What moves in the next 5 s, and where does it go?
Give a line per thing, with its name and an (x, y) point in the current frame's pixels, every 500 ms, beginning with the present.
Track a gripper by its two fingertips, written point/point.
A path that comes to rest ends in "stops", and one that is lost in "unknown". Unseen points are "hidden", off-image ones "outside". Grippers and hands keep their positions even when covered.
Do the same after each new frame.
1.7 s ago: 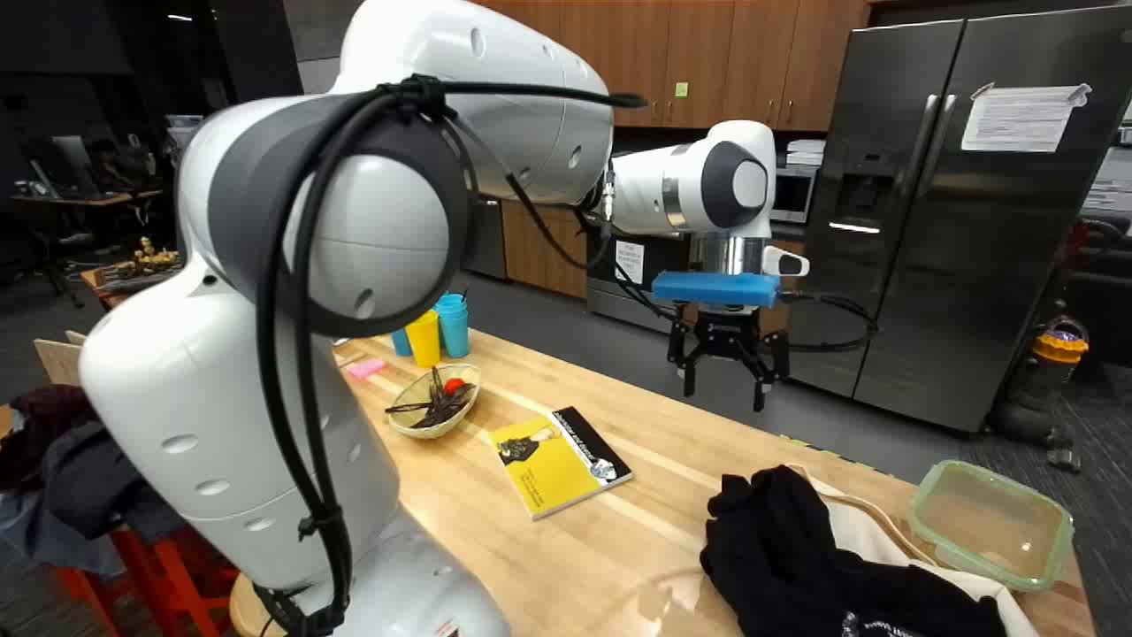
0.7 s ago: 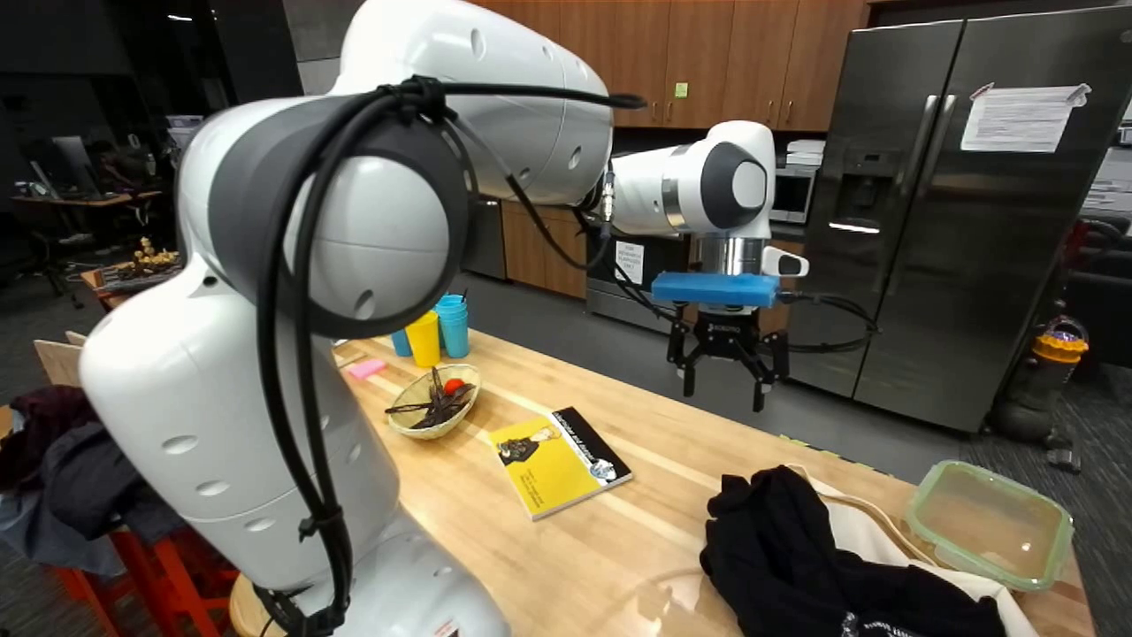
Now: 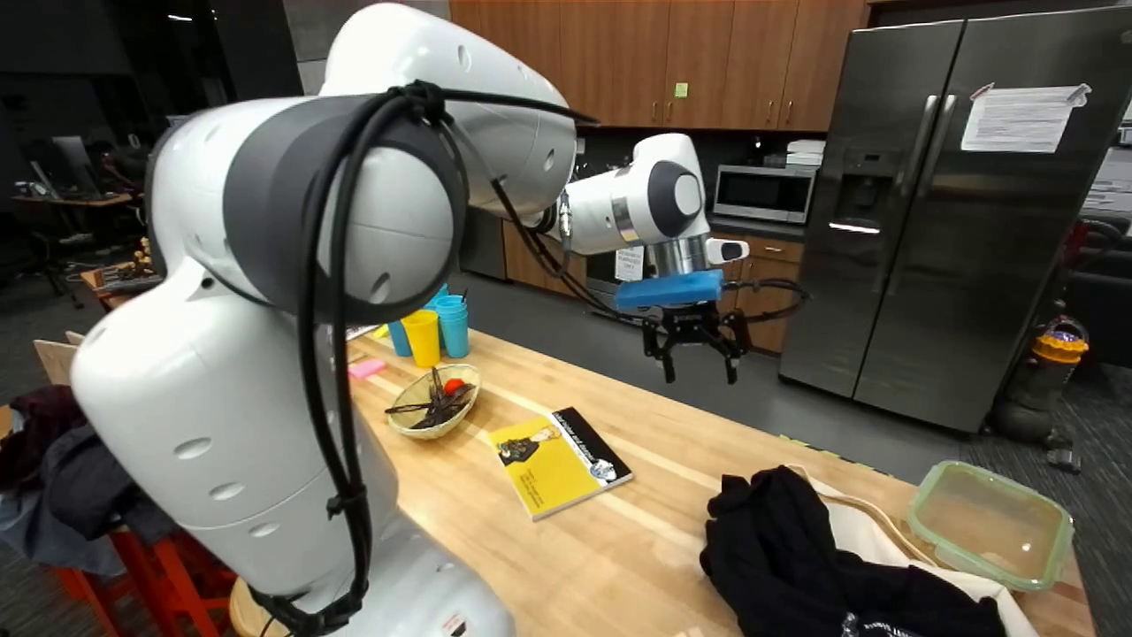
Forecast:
gripper: (730, 383)/(673, 383) (682, 349)/(631, 363) (642, 331)/(596, 355) (639, 330)/(593, 355) (639, 330)/(593, 355) (639, 330)/(593, 355) (639, 330)/(593, 355) (635, 329)/(590, 354) (583, 324)/(541, 349) (542, 343)/(500, 363) (514, 359)/(473, 381)

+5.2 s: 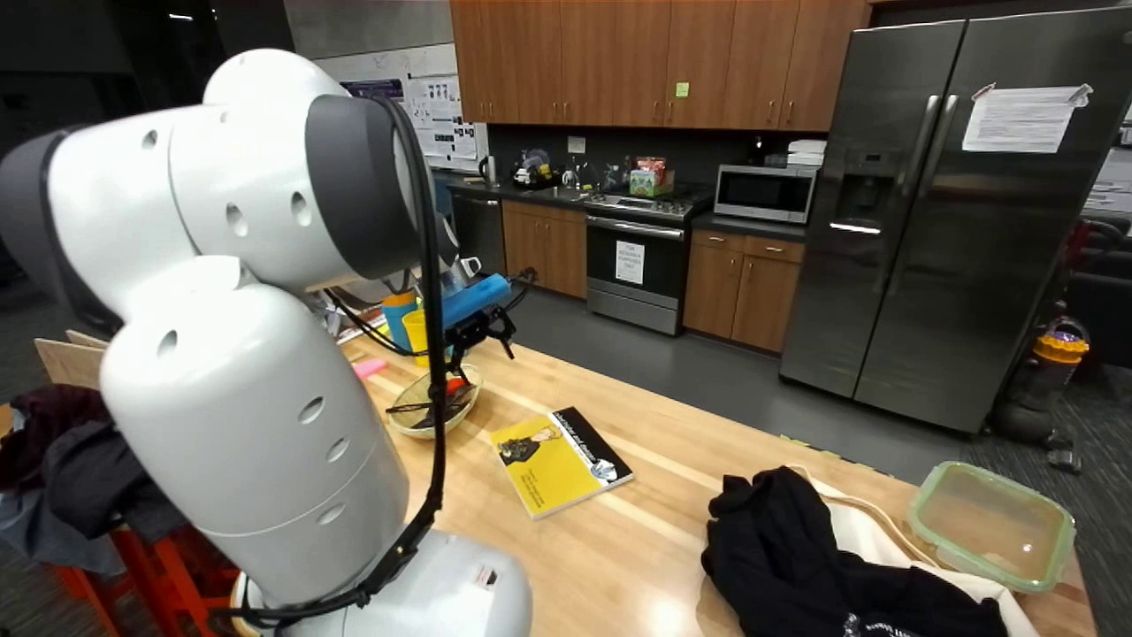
gripper: (510, 359)/(470, 383) (492, 331)/(459, 358) (498, 337)/(469, 362) (516, 351)/(491, 375) (516, 351)/(491, 375) (516, 351)/(491, 375) (516, 351)/(491, 375) (516, 351)/(491, 375) (513, 352)/(489, 376) (486, 359)/(465, 383) (466, 379)/(443, 402)

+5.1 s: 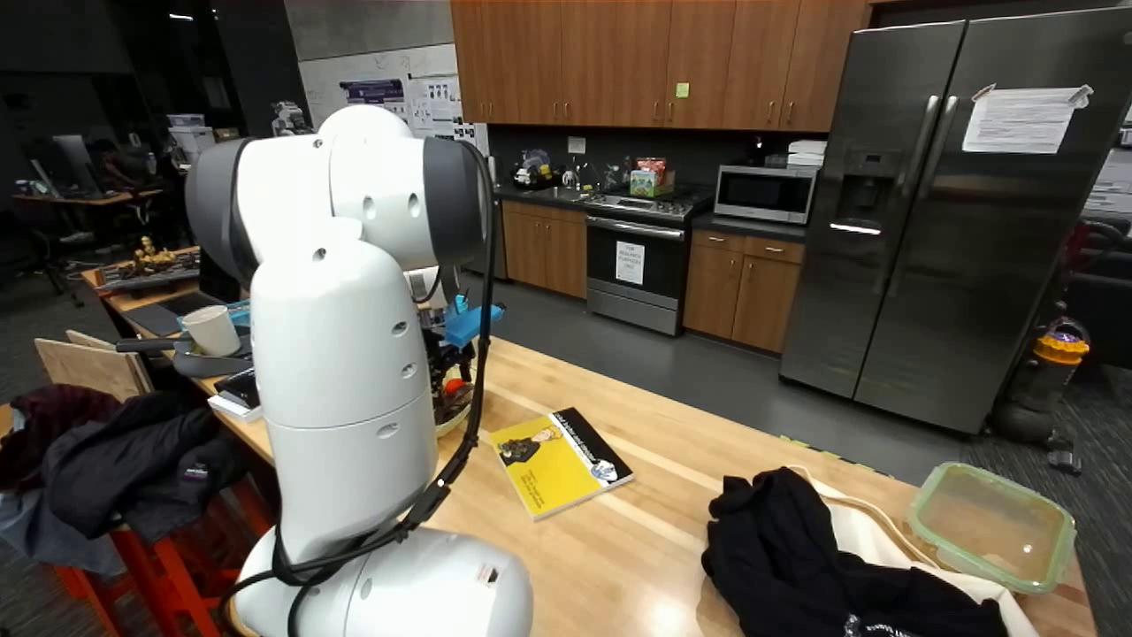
black plastic fork: (439, 402) (439, 402) (440, 402) (443, 403) (446, 403) (452, 398) (456, 383) (471, 369) (496, 366) (523, 366) (547, 367)
gripper: (466, 382)/(442, 404) (464, 396)/(429, 411) (455, 396)/(416, 408) (458, 406)/(418, 416) (458, 412)/(432, 418) (452, 409)/(445, 410) (460, 388)/(453, 391) (470, 367)/(463, 370) (501, 362)/(494, 365) (535, 359)/(528, 362) (554, 374)/(547, 377)

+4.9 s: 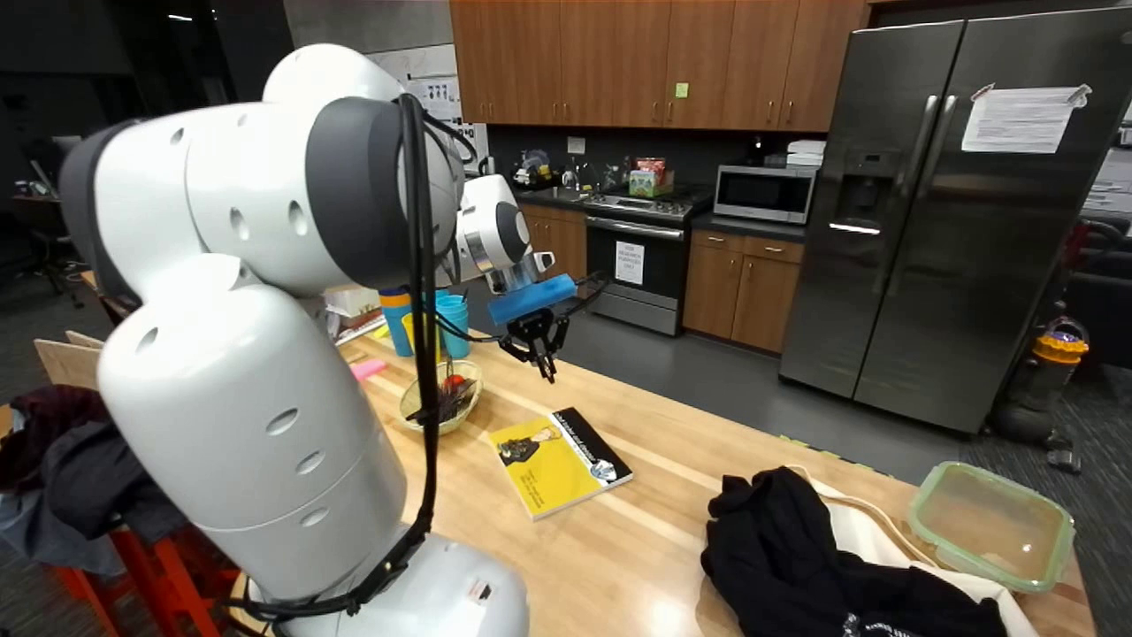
black plastic fork: (547, 366) (552, 371) (554, 372) (554, 372) (554, 372) (554, 374) (562, 398) (582, 449) (601, 475) (623, 469) (642, 465)
gripper: (552, 372)/(545, 375) (559, 379)/(551, 383) (559, 378)/(552, 382) (559, 379)/(552, 383) (559, 379)/(552, 383) (559, 380)/(552, 384) (566, 402)/(558, 406) (585, 448)/(577, 452) (608, 479)/(599, 482) (630, 468)/(620, 469) (648, 464)/(638, 466)

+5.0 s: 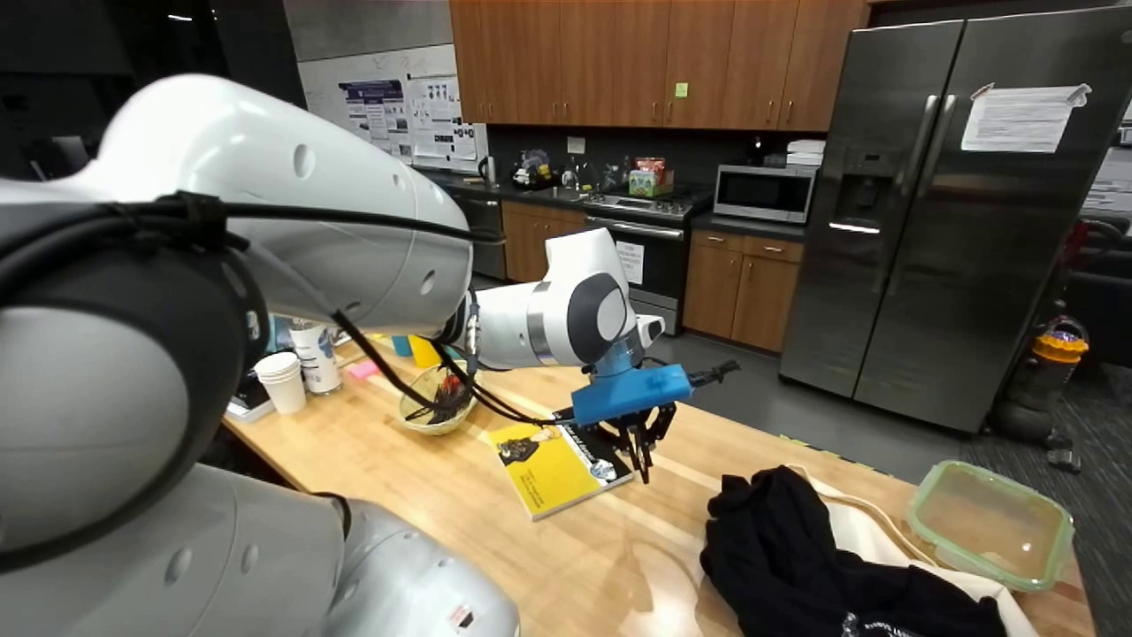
black plastic fork: (642, 465) (665, 505) (650, 527) (586, 510) (570, 528) (577, 530) (587, 532) (590, 542) (592, 549) (588, 550) (581, 549)
gripper: (648, 464)/(638, 466) (671, 504)/(661, 508) (661, 537)/(649, 541) (585, 512)/(576, 516) (571, 530)/(561, 533) (582, 530)/(572, 533) (593, 529)/(583, 531) (597, 542)/(587, 543) (600, 549)/(589, 550) (596, 552)/(585, 553) (588, 551)/(578, 552)

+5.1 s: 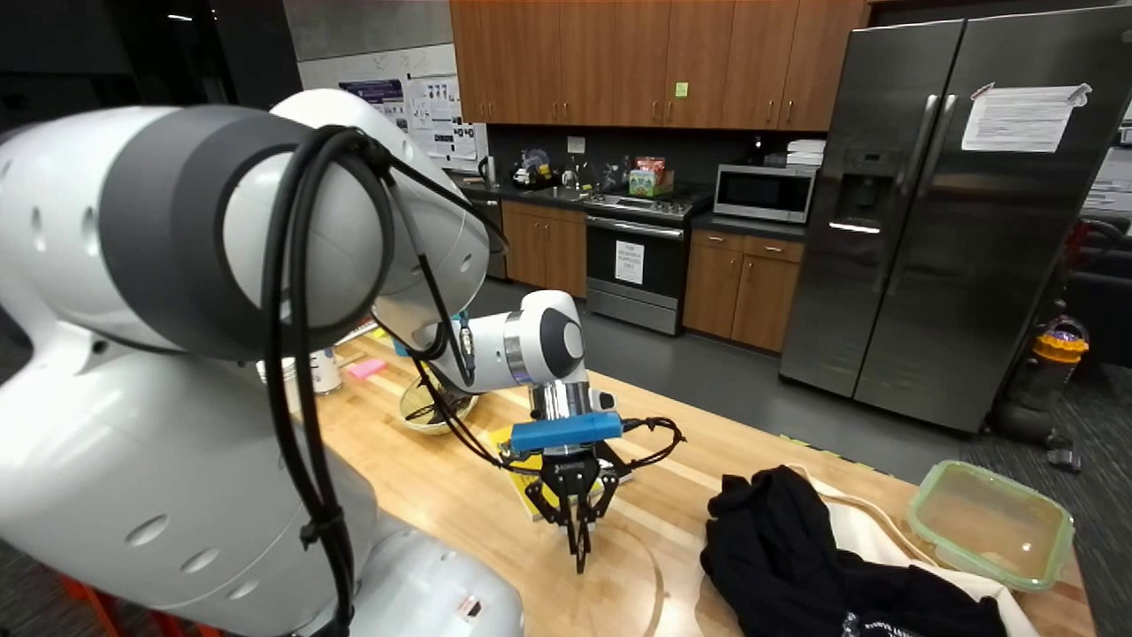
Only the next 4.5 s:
black plastic fork: (580, 549) (575, 556) (571, 561) (569, 557) (568, 554) (568, 549) (568, 545) (568, 533) (567, 528) (566, 556)
gripper: (587, 551)/(577, 552) (581, 559)/(571, 560) (578, 563)/(567, 564) (576, 558)/(566, 560) (574, 556)/(564, 558) (574, 556)/(564, 558) (575, 553)/(564, 555) (575, 536)/(565, 538) (576, 526)/(566, 528) (574, 523)/(564, 526)

